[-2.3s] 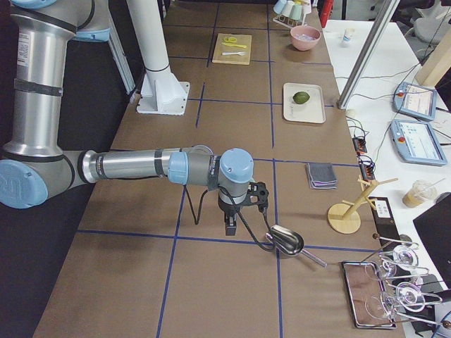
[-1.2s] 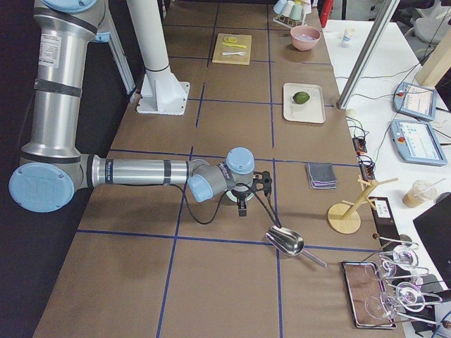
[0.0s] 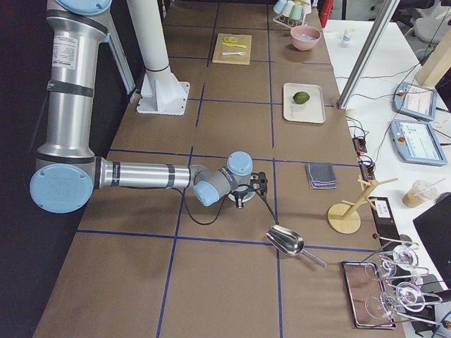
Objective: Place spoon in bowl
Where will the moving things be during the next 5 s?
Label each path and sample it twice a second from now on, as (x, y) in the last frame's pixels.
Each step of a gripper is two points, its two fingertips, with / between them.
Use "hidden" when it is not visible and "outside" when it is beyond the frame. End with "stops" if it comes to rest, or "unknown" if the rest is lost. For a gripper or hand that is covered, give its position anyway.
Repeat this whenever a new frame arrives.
light green bowl: (240, 192) (250, 162) (252, 129) (247, 104) (240, 96) stops
robot's left gripper: outside outside outside outside outside outside outside outside outside outside outside/(253, 1)
robot's right gripper: (238, 198)/(239, 204) (246, 179)/(246, 180) (253, 134)/(253, 135) (242, 108)/(242, 108) (235, 102)/(234, 102) (234, 102)/(234, 102) (237, 97)/(234, 104) (248, 94)/(243, 106) (267, 108)/(267, 123) (260, 148)/(267, 165) (232, 195)/(239, 218)

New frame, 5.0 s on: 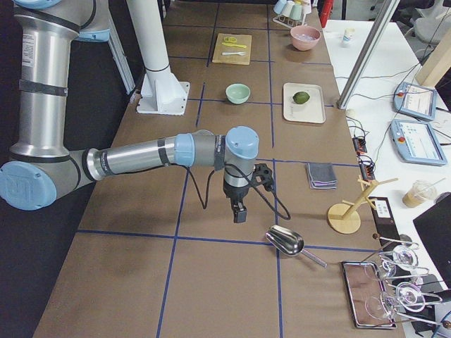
white plastic spoon: (235, 54) (235, 54) (235, 54) (235, 54) (235, 54) (235, 54) (235, 54) (235, 54) (235, 56) (235, 57) (235, 64)
robot's left gripper: outside/(253, 2) (257, 10)/(255, 16) (250, 27)/(250, 32) (241, 42)/(241, 49) (235, 50)/(235, 56) (234, 53)/(233, 58) (232, 54)/(232, 58) (232, 56)/(232, 58) (232, 56)/(232, 57) (233, 57)/(233, 58) (234, 70)/(233, 71)
robot's right gripper: (230, 197)/(237, 220) (223, 203)/(227, 227) (222, 202)/(226, 226) (221, 203)/(226, 226) (221, 203)/(226, 227) (221, 203)/(226, 227) (221, 204)/(225, 228) (219, 205)/(224, 229) stops

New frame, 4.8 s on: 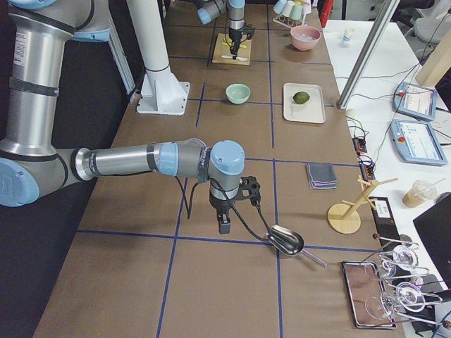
white plastic spoon: (235, 58) (235, 71) (235, 85) (234, 87) stops
robot's left gripper: (233, 62)/(232, 63) (237, 80)/(236, 81) (234, 89)/(233, 90) (234, 91)/(231, 95) (243, 80)/(238, 88) (253, 56)/(248, 63) (252, 27)/(247, 34) (245, 3)/(242, 9) outside stops

